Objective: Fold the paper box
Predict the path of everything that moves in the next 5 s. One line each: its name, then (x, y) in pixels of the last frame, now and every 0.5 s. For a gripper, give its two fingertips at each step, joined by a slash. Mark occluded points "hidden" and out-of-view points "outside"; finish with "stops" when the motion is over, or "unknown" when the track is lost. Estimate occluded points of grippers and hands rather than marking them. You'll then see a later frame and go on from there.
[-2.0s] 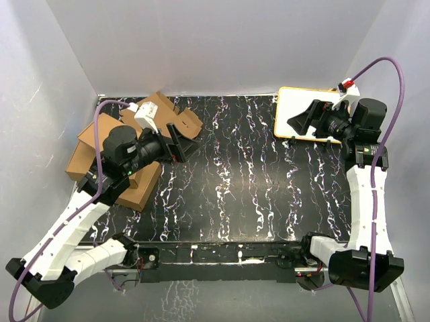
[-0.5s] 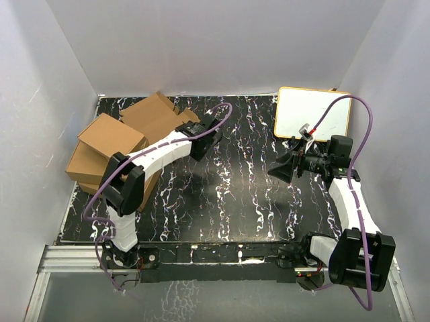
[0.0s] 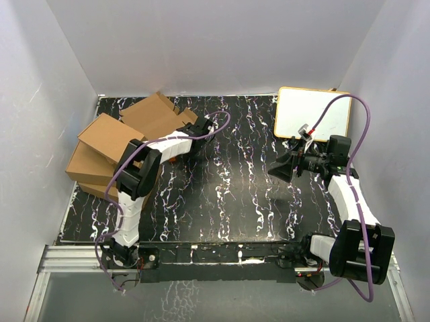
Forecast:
unfolded brown cardboard box: (159, 129) (159, 129) (163, 122) (218, 142) (211, 187) (211, 188) (211, 188) (211, 188) (215, 186) (240, 173) (243, 174)
small orange cube: (171, 157) (171, 157) (171, 157) (171, 157) (162, 160) (162, 160) (162, 160) (162, 160) (162, 160) (162, 160) hidden
robot's left gripper: (175, 142)/(183, 150) (176, 138)/(179, 142) (186, 130)/(186, 131) (234, 152)/(234, 152) (236, 202)/(239, 206) (220, 197)/(239, 207) (183, 209)/(196, 204) (177, 204)/(196, 199) (180, 202)/(200, 197) (191, 188)/(209, 183) (199, 176)/(214, 168)
robot's right gripper: (268, 170)/(276, 159) (270, 169)/(279, 158) (271, 169)/(279, 158) (280, 165)/(290, 154) (287, 164)/(300, 155) (286, 165)/(298, 156) (263, 174)/(272, 164) (247, 174)/(254, 169) (249, 175)/(250, 175) (279, 165)/(281, 164) (280, 165)/(288, 160)

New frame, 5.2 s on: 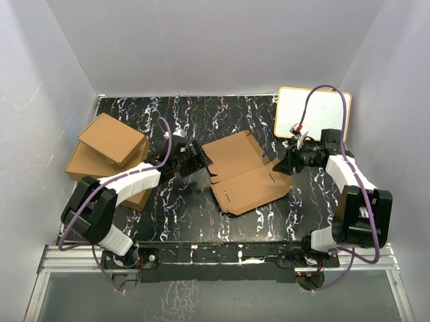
unfolded brown cardboard box: (245, 174) (245, 174) (245, 174) (243, 175) (237, 179) (233, 184) (234, 187) (236, 189) (240, 191) (240, 190) (241, 186)
robot's left gripper: (198, 169)/(212, 162) (197, 169)/(207, 163) (205, 163)/(209, 159) (209, 158)/(210, 158) (208, 157)/(208, 157) (200, 161)/(200, 161) (202, 166)/(202, 166) (204, 168)/(204, 168) (208, 167)/(209, 167) (210, 167)/(211, 167) (191, 148)/(209, 154)
robot's right gripper: (272, 168)/(277, 164) (266, 180)/(267, 179) (267, 181)/(268, 181) (266, 181)/(267, 180) (262, 174)/(266, 168) (262, 161)/(269, 154) (260, 174)/(265, 164) (262, 170)/(266, 163) (259, 168)/(262, 166) (258, 166)/(258, 166) (262, 164)/(262, 164)

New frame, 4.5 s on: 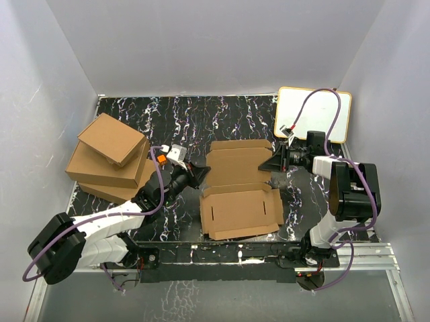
unfolded brown cardboard box: (241, 190) (241, 186) (241, 187) (242, 189) (242, 189) (243, 190) (236, 186) (233, 177) (230, 165) (230, 159) (231, 160)
robot's left gripper: (210, 167)/(211, 167) (189, 145)/(207, 150) (204, 136)/(217, 142) (214, 146)/(220, 151) (223, 153)/(224, 154) (223, 155)/(223, 155) (213, 156)/(213, 156) (198, 149)/(198, 149) (200, 152)/(201, 152) (202, 147)/(202, 147) (201, 146)/(201, 146)
robot's right gripper: (258, 166)/(258, 166) (262, 164)/(262, 164) (262, 167)/(262, 166) (262, 167)/(262, 166) (261, 167)/(261, 167) (261, 167)/(261, 167) (265, 162)/(266, 149) (265, 160)/(273, 144) (272, 132)/(275, 126) (274, 140)/(277, 131) (271, 148)/(272, 137)

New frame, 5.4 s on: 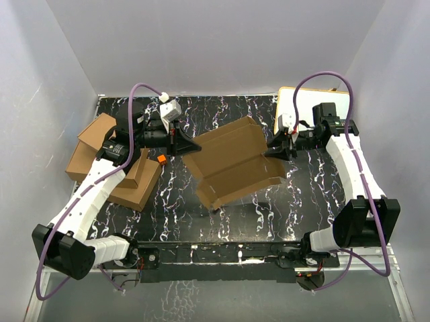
robot's left gripper: (201, 146)/(202, 147) (202, 145)/(202, 145) (202, 146)/(202, 146) (200, 148)/(200, 149) (194, 148)/(195, 148) (206, 157)/(206, 157) (200, 164)/(200, 164) (201, 162)/(201, 162) (201, 161)/(201, 161) (203, 161)/(203, 161) (206, 160)/(206, 160)
robot's right gripper: (263, 154)/(263, 147) (258, 159)/(257, 151) (256, 156)/(256, 155) (258, 160)/(258, 147) (264, 160)/(268, 142) (247, 184)/(250, 169) (238, 193)/(240, 179) (232, 197)/(232, 185) (230, 199)/(230, 187) (230, 192)/(231, 184) (230, 189)/(233, 181)

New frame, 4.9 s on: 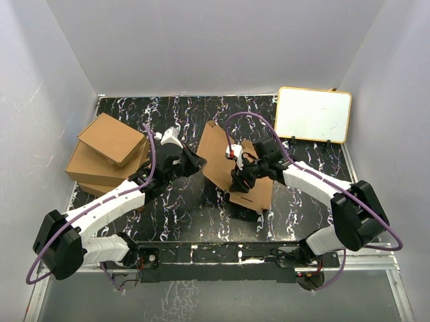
unfolded brown cardboard box: (236, 168) (236, 169) (233, 168) (227, 164) (222, 160) (224, 162) (226, 160) (227, 161) (226, 163) (225, 165) (223, 172)
robot's left gripper: (206, 160)/(206, 160) (206, 162)/(207, 162) (207, 164)/(208, 164) (192, 146)/(193, 146) (195, 143)/(196, 143) (198, 143)/(198, 144) (200, 142)/(200, 143) (200, 144)/(200, 145) (200, 145)/(201, 145) (200, 147)/(201, 147) (199, 151)/(199, 151)
robot's right gripper: (230, 189)/(232, 182) (232, 185)/(237, 176) (235, 179)/(240, 172) (255, 187)/(262, 169) (273, 163)/(277, 161) (274, 169)/(274, 169) (268, 173)/(269, 173) (267, 170)/(267, 170) (262, 174)/(262, 174) (258, 177)/(258, 177) (256, 179)/(256, 179)

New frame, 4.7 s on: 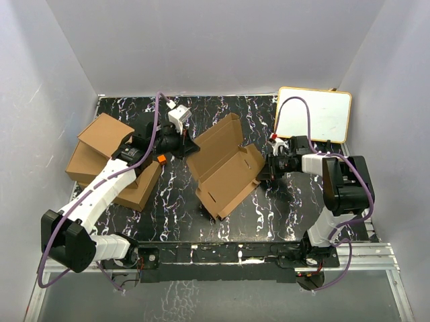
unfolded brown cardboard box: (224, 166) (224, 174) (227, 170) (227, 167) (219, 161) (213, 156) (212, 155) (213, 160) (213, 162) stops
robot's left gripper: (200, 148)/(200, 148) (197, 157)/(197, 158) (196, 157)/(197, 157) (197, 154)/(197, 154) (190, 154)/(191, 154) (185, 153)/(186, 153) (184, 152)/(185, 152) (184, 156)/(184, 155) (184, 157)/(185, 156) stops
robot's right gripper: (256, 178)/(257, 178) (258, 178)/(258, 178) (272, 167)/(275, 163) (270, 172)/(274, 165) (253, 183)/(254, 174) (238, 199)/(236, 187) (229, 209)/(227, 192) (237, 210)/(237, 196) (236, 214)/(235, 202) (235, 210)/(235, 201) (237, 204)/(238, 199)

